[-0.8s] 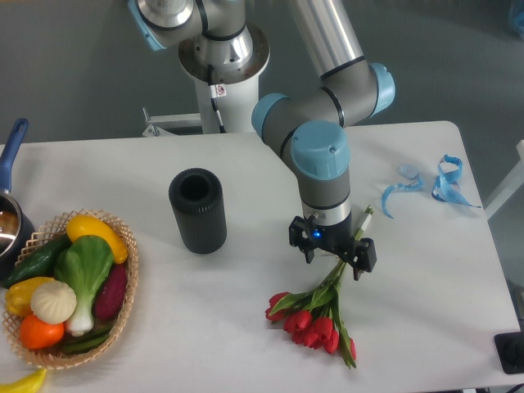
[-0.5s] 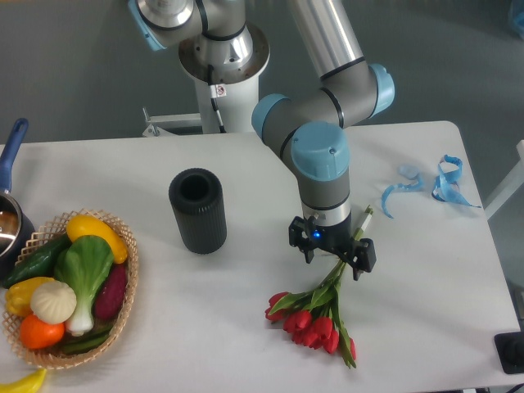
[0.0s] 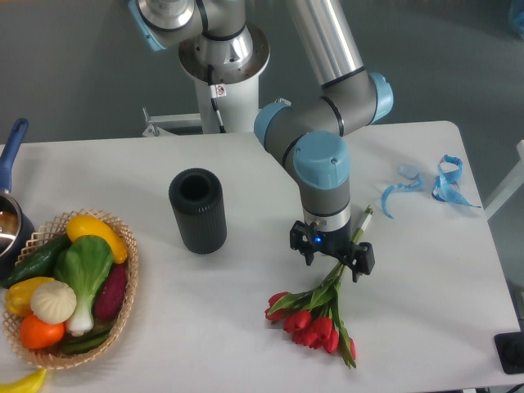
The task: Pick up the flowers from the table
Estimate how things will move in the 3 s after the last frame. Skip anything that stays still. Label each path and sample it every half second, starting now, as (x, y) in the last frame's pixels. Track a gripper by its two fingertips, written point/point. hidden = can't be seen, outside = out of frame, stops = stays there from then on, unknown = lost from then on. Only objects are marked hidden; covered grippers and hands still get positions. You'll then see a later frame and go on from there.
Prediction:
bunch of red tulips: (322, 301) (322, 301) (322, 301) (321, 300) (322, 296) (334, 289) (345, 283)
gripper: (355, 278)/(312, 263) (351, 280)/(312, 262) (351, 287)/(313, 268) (338, 285)/(326, 279) (333, 281)/(333, 281) (349, 266)/(349, 266) (361, 258)/(361, 258)

